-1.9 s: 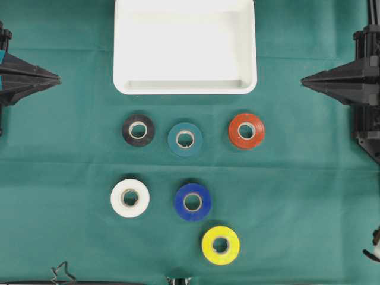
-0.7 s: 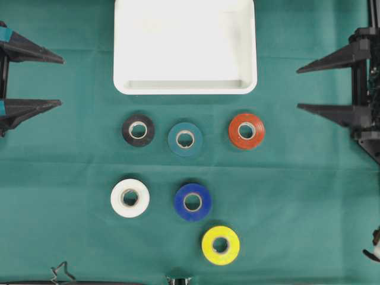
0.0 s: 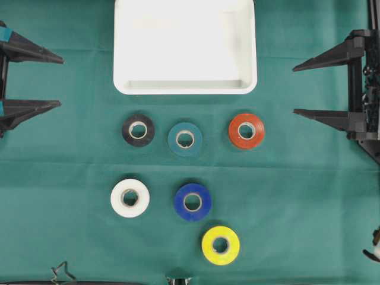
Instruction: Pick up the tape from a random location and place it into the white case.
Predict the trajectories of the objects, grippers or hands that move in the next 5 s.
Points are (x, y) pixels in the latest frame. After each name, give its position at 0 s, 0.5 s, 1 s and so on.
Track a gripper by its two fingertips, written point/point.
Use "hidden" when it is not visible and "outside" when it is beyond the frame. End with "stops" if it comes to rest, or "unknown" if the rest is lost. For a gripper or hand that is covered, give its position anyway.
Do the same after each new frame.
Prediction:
robot's left gripper: (62, 56)/(57, 111) (63, 78)/(52, 132) (64, 75)/(52, 131) (138, 88)/(129, 143) (203, 97)/(196, 152) (213, 94)/(207, 150) (211, 103)/(206, 154) (198, 116)/(196, 165) (196, 117)/(193, 166) (196, 117)/(193, 166) (194, 121)/(192, 168)

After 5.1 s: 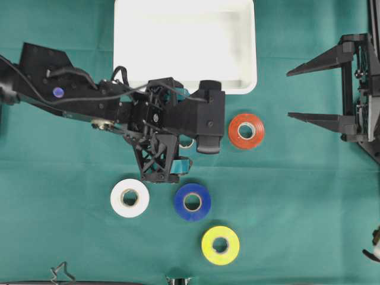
teal tape roll: (185, 140) (185, 140) (185, 140) (185, 140) (185, 140) (185, 140) hidden (169, 126) (163, 121) stops
robot's left gripper: (194, 124)/(191, 169) (194, 133)/(192, 175) (191, 140)/(188, 178) (188, 141)/(186, 179) (184, 154)/(184, 161) (185, 154)/(184, 161) (184, 147)/(184, 156) (177, 136)/(176, 146) (174, 130)/(173, 141) stops

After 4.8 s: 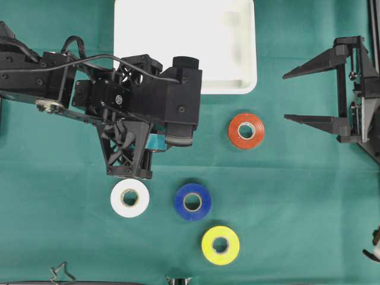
teal tape roll: (163, 121) (165, 116) (175, 91) (188, 37) (185, 11) (186, 11) (186, 12) (188, 16) (189, 21) (188, 32) (185, 40)
robot's left gripper: (174, 130)/(173, 141) (175, 130)/(173, 141) (186, 99)/(186, 110) (190, 34)/(192, 44) (190, 21)/(192, 30) (190, 20)/(192, 29) (190, 20)/(192, 30) (190, 20)/(192, 30) (192, 25)/(194, 34) (193, 43)/(195, 52) (191, 48)/(193, 55)

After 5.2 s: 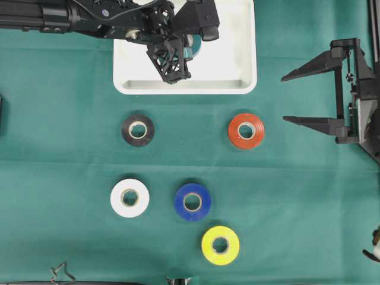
robot's left gripper: (192, 49)/(194, 56) (188, 37)/(196, 69) (187, 33)/(196, 69) (189, 9)/(198, 51) (194, 32)/(199, 76) (195, 68)/(194, 114) (140, 55)/(139, 105) (88, 56)/(87, 106) (84, 60)/(84, 108) stops
robot's right gripper: (286, 123)/(283, 75) (286, 123)/(283, 75) (286, 123)/(283, 75) (286, 123)/(283, 75) (286, 123)/(283, 75) (286, 123)/(283, 74) (289, 122)/(286, 73) (293, 121)/(290, 71) (292, 121)/(290, 72) (295, 132)/(289, 83) (301, 156)/(290, 107)

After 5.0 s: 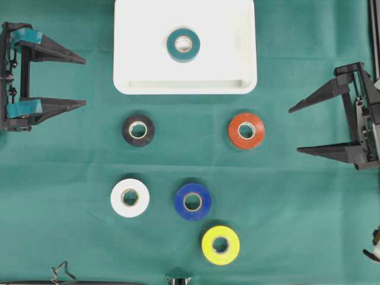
robot's right gripper: (301, 156)/(290, 107) (298, 156)/(287, 108) (282, 160)/(271, 112) (279, 159)/(268, 111) (279, 159)/(268, 111) (274, 159)/(264, 111) (270, 157)/(264, 112) (268, 155)/(263, 111) (268, 155)/(263, 111) (268, 155)/(263, 110) (262, 157)/(259, 114)

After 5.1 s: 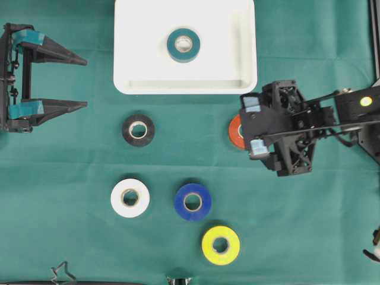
red tape roll: (246, 131) (246, 131) (246, 131) (246, 131) (246, 131) (248, 129) (258, 119) (270, 109) (274, 106) stops
robot's right gripper: (260, 157)/(257, 115) (252, 162)/(249, 124) (250, 165)/(247, 128) (249, 156)/(247, 138) (248, 152)/(247, 139) (252, 150)/(251, 137) (260, 143)/(260, 128) (276, 133)/(276, 116) (281, 130)/(280, 113) stops

